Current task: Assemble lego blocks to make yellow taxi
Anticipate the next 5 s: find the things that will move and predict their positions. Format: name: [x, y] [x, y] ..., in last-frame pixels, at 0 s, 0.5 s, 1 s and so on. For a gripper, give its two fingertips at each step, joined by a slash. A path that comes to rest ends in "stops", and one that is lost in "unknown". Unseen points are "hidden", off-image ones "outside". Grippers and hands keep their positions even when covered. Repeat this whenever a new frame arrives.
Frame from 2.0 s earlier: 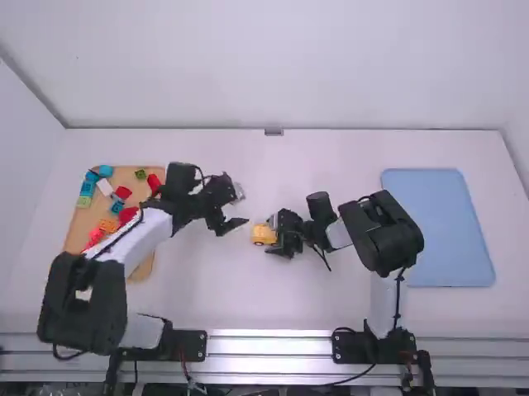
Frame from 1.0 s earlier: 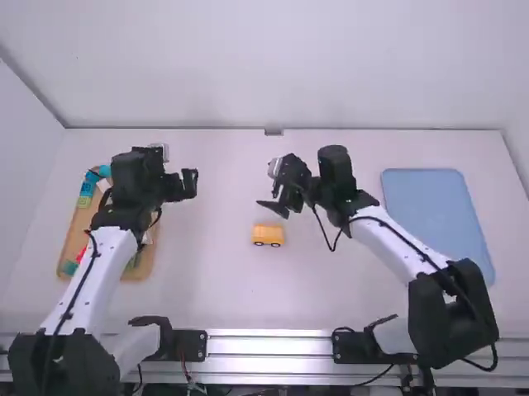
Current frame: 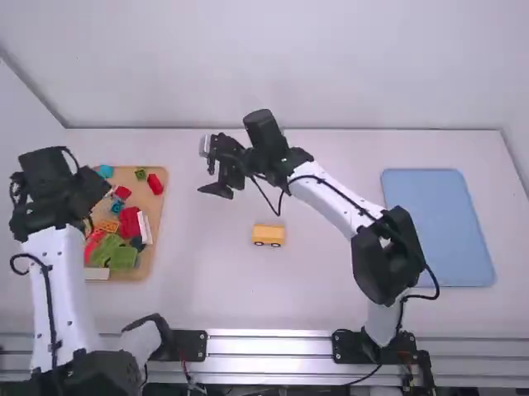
robot's left gripper: [62, 212]/[94, 182] [52, 217]/[75, 183] [93, 214]/[116, 193] [102, 222]/[123, 206] [107, 231]/[117, 220] [107, 231]/[117, 219] [107, 235]/[117, 221] [107, 233]/[117, 220] [113, 236]/[124, 221] stops
robot's right gripper: [200, 189]/[202, 152] [201, 187]/[205, 151] [203, 184]/[209, 148] [204, 181]/[211, 146] [205, 182]/[213, 147] stops

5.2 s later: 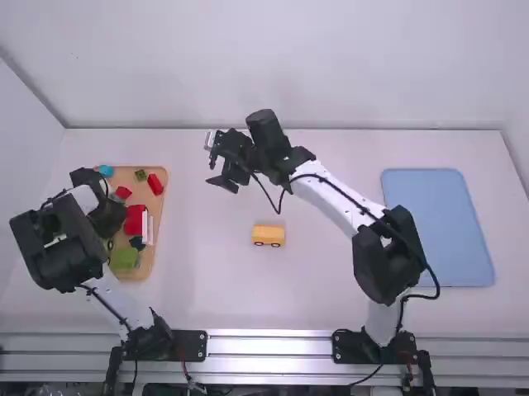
yellow lego roof block: hidden hidden [155, 164] [223, 170] [242, 169] [240, 171] hidden hidden hidden hidden [314, 233]
robot's left gripper: [114, 232]/[119, 225] [112, 226]/[117, 219] [155, 173]/[162, 173] [228, 172]/[232, 180] [243, 171]/[246, 179] [245, 172]/[247, 181] [235, 160]/[249, 185] [200, 178]/[226, 179] [178, 170]/[210, 166] stops
robot's right gripper: [208, 180]/[216, 145] [208, 180]/[216, 146] [212, 169]/[219, 136] [253, 179]/[247, 152] [246, 181]/[239, 163] [243, 174]/[240, 166] [234, 157]/[235, 150] [280, 162]/[286, 157] [272, 182]/[278, 175] [289, 228]/[292, 221] [306, 232]/[308, 225]

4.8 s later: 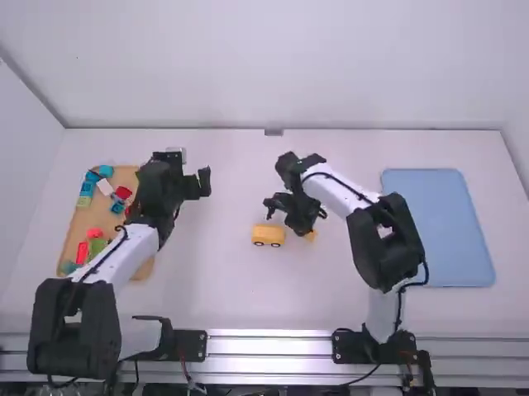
robot's left gripper: [176, 170]/[208, 169] [179, 168]/[211, 168] [179, 169]/[211, 169] [180, 177]/[211, 175] [226, 176]/[244, 198] [248, 197]/[251, 229] [250, 199]/[251, 231] [251, 199]/[253, 231] [250, 199]/[253, 230] [254, 201]/[257, 233] [254, 201]/[257, 233]
robot's right gripper: [299, 232]/[302, 225] [306, 235]/[307, 227] [310, 250]/[310, 221] [295, 234]/[293, 206] [303, 216]/[302, 187] [310, 226]/[310, 199] [311, 231]/[312, 204] [312, 234]/[314, 210] [314, 227]/[320, 201] [315, 237]/[321, 210] [315, 240]/[324, 211]

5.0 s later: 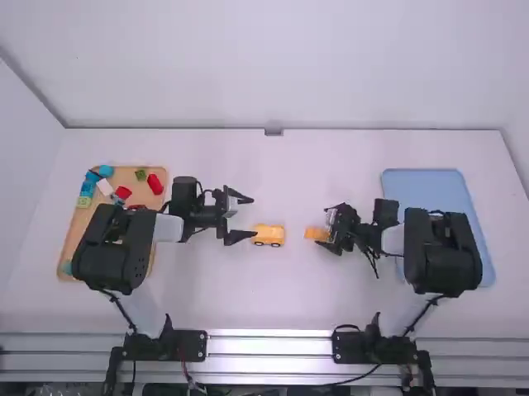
yellow lego roof block: [316, 234] [315, 234] [315, 234] [315, 234] [309, 233] [300, 230] [291, 228] [282, 229] [277, 231] [272, 231] [270, 232]
robot's left gripper: [254, 201]/[257, 233] [255, 202]/[258, 233] [255, 203]/[258, 235] [255, 204]/[258, 235] [255, 204]/[258, 235] [260, 213]/[261, 244] [265, 217]/[267, 248] [268, 224]/[268, 242] [268, 228]/[268, 245] stops
robot's right gripper: [315, 240]/[324, 211] [311, 250]/[316, 226] [315, 243]/[320, 225] [314, 243]/[319, 227] [314, 240]/[316, 231] [312, 235]/[315, 227] [295, 228]/[296, 220] [280, 233]/[281, 225] [277, 233]/[278, 225] [271, 237]/[271, 228] [273, 236]/[273, 228]

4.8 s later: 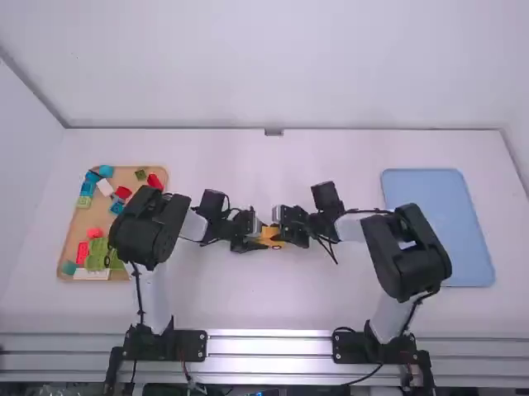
yellow lego car base with wheels: [269, 237] [267, 235] [265, 234] [266, 234] [268, 235] [267, 237] [267, 236] [269, 232] [326, 220] hidden [425, 238]
yellow lego roof block: [271, 233] [269, 230] [268, 230] [269, 229] [271, 231] [270, 232] [269, 233] [270, 229] hidden hidden [427, 236]
robot's left gripper: [268, 228]/[268, 246] [266, 226]/[266, 244] [265, 226]/[266, 243] [265, 225]/[265, 242] [268, 227]/[268, 245] [264, 220]/[267, 247] [229, 185]/[238, 215] [200, 178]/[223, 200] [186, 181]/[214, 195] [182, 179]/[211, 191] [180, 177]/[210, 188]
robot's right gripper: [271, 236]/[271, 228] [268, 234]/[269, 226] [267, 234]/[267, 226] [267, 233]/[267, 224] [275, 239]/[273, 209] [277, 244]/[278, 214] [259, 253]/[263, 224] [258, 240]/[261, 226] [313, 226]/[320, 211] [392, 193]/[408, 186] [419, 212]/[439, 215]

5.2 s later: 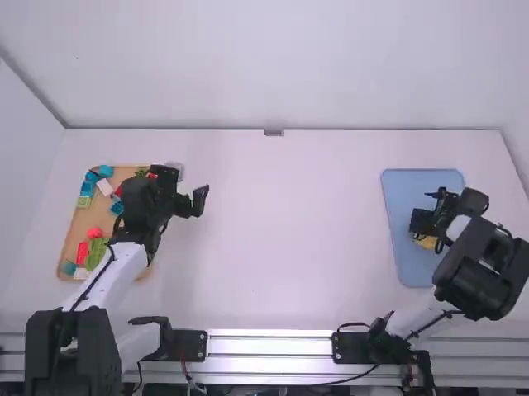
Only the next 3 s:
robot's left gripper: [176, 179]/[207, 187] [179, 170]/[214, 178] [162, 159]/[202, 169] [150, 189]/[183, 191] [164, 226]/[182, 227] [167, 226]/[174, 226] [170, 226]/[170, 226]
robot's right gripper: [413, 220]/[447, 225] [401, 200]/[436, 201] [333, 187]/[365, 168] [347, 180]/[377, 165] [375, 177]/[397, 175] [378, 208]/[385, 208] [375, 229]/[375, 229]

